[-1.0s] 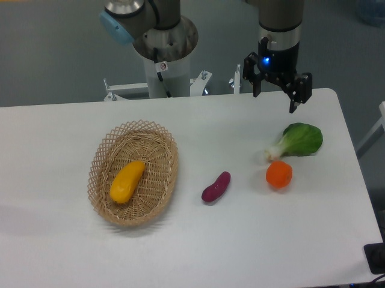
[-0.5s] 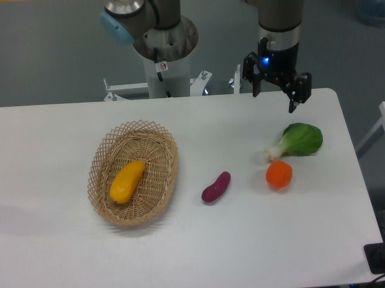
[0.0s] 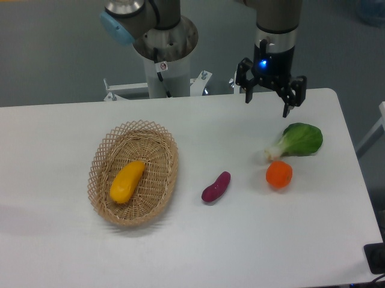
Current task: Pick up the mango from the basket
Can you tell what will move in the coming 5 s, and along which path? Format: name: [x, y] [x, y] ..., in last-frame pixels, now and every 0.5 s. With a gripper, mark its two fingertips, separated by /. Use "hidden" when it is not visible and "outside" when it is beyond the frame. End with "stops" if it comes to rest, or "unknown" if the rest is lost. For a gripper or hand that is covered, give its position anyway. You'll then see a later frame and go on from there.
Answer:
yellow mango: [127, 182] [127, 182] [127, 182] [127, 182] [127, 182] [127, 182] [127, 182] [131, 184] [155, 179] [216, 162] [257, 148]
gripper: [285, 116]/[250, 103] [256, 121]/[221, 109] [193, 142]/[160, 130] [146, 172]/[115, 160] [138, 183]/[108, 171] [138, 189]/[109, 177] [134, 189]/[115, 182] [130, 188]/[118, 183] [153, 190]/[140, 185] [221, 168]/[207, 163] [267, 151]/[252, 145]

